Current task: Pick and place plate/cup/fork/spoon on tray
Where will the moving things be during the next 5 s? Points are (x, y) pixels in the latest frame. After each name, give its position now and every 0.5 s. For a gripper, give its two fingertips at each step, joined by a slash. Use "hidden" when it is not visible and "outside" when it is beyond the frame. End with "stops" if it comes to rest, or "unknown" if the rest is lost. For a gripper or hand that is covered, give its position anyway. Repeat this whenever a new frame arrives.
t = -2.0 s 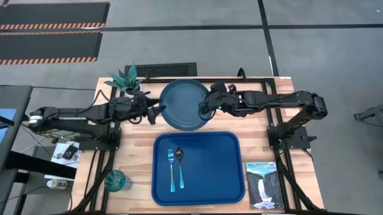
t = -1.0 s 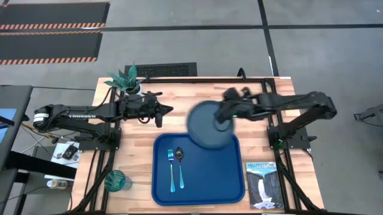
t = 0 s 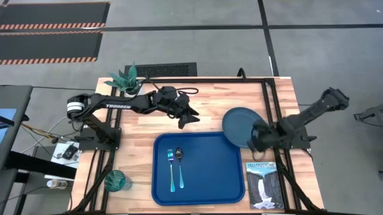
round teal plate: (244, 127) (244, 127) (244, 125) (246, 111) (234, 107) (220, 116) (215, 115) (212, 113) (209, 112) (209, 144) (212, 167)
robot's left gripper: (199, 114)/(200, 120) (199, 114)/(200, 120) (199, 114)/(200, 119) (198, 112)/(200, 116) (199, 108)/(200, 109) (197, 107)/(200, 106) (196, 108)/(198, 109) (195, 106)/(195, 106) (192, 104)/(192, 104) (194, 128)/(194, 128) (202, 147)/(202, 147)
robot's right gripper: (252, 141)/(259, 136) (251, 151)/(254, 143) (249, 146)/(251, 141) (245, 133)/(245, 133) (234, 132)/(235, 132) (228, 140)/(228, 139) (224, 138)/(224, 137) (220, 137)/(220, 134) (243, 154)/(247, 145) (248, 149)/(253, 142) (246, 153)/(251, 146)

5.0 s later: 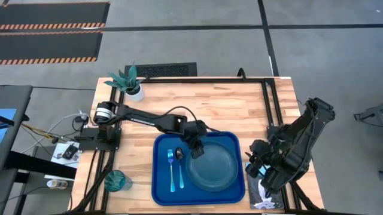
round teal plate: (212, 167) (213, 171) (215, 173) stops
robot's left gripper: (202, 147)/(202, 147) (204, 152)/(204, 153) (207, 151)/(209, 156) (210, 149)/(212, 157) (208, 143)/(210, 151) (163, 128)/(165, 139) (124, 149)/(129, 159) (114, 162)/(116, 173) (112, 159)/(114, 171) (113, 159)/(115, 169) (113, 164)/(115, 176)
robot's right gripper: (246, 153)/(251, 146) (246, 155)/(250, 148) (246, 154)/(250, 148) (246, 154)/(250, 148) (246, 154)/(250, 148) (241, 150)/(246, 144) (228, 145)/(232, 139) (226, 140)/(231, 134) stops

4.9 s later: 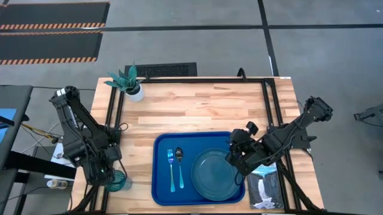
translucent teal cup: (118, 181) (117, 181) (114, 175) (143, 151) (172, 127) (195, 124) (201, 132) (202, 138) stops
robot's left gripper: (112, 160)/(115, 172) (114, 162)/(115, 174) (115, 164)/(115, 165) (129, 146)/(129, 146) (163, 113)/(163, 113) (196, 117)/(196, 117) (200, 124)/(200, 124) (198, 129)/(198, 129) stops
robot's right gripper: (225, 141)/(229, 135) (225, 141)/(229, 135) (225, 141)/(229, 135) (224, 138)/(228, 132) (226, 140)/(229, 133) (238, 145)/(243, 139) (243, 148)/(248, 142) stops

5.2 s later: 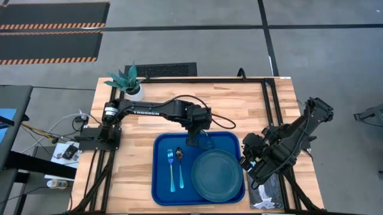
translucent teal cup: (204, 140) (207, 140) (215, 140) (216, 138) (216, 137) (216, 137) (217, 138) (219, 138) (219, 140) (211, 137) (204, 134)
robot's left gripper: (199, 131)/(199, 131) (200, 127)/(200, 132) (201, 120)/(199, 127) (189, 116)/(189, 123) (194, 123)/(192, 130) (200, 127)/(198, 133) (205, 127)/(204, 134) (208, 131)/(207, 136) (209, 133)/(208, 133) (208, 127)/(208, 127) (202, 123)/(202, 123)

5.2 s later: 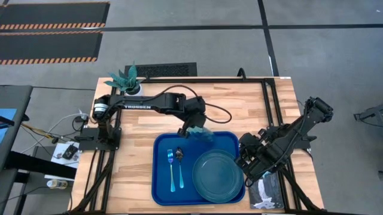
translucent teal cup: (200, 133) (196, 135) (193, 137) (191, 139) (188, 139) (186, 139) (188, 139) (196, 136) stops
robot's left gripper: (199, 123)/(199, 123) (196, 125)/(196, 125) (190, 127)/(190, 127) (190, 131)/(190, 131) (187, 132)/(187, 132) (185, 133)/(185, 133) (188, 133)/(187, 133) (194, 130)/(191, 134) (188, 126)/(186, 131) (167, 132)/(165, 137) (161, 127)/(159, 133)
robot's right gripper: (239, 147)/(244, 141) (239, 147)/(244, 141) (239, 146)/(243, 141) (239, 146)/(243, 140) (238, 145)/(243, 140) (237, 144)/(242, 138) (237, 144)/(242, 139) (237, 144)/(241, 139) (220, 137)/(225, 131) (205, 120)/(210, 114) (200, 131)/(204, 124)

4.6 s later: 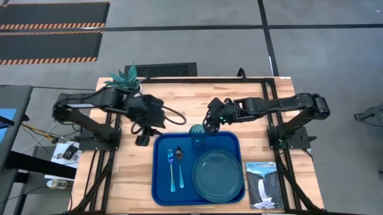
translucent teal cup: (198, 135) (198, 135) (198, 135) (200, 135) (210, 133) (218, 134) (223, 135) (226, 137) stops
robot's left gripper: (165, 129)/(163, 135) (161, 127)/(160, 132) (161, 127)/(160, 132) (162, 126)/(161, 132) (162, 126)/(161, 132) (162, 123)/(161, 128) (161, 122)/(161, 128) (161, 120)/(160, 126) (161, 119)/(160, 124) (162, 116)/(161, 122) (150, 103)/(150, 109)
robot's right gripper: (205, 120)/(209, 114) (199, 130)/(203, 123) (201, 129)/(205, 122) (204, 131)/(206, 127) (212, 127)/(213, 126) (224, 128)/(224, 127) (228, 129)/(228, 128) (233, 131)/(235, 129) (236, 130)/(238, 128) (234, 127)/(237, 124) (241, 103)/(244, 98)

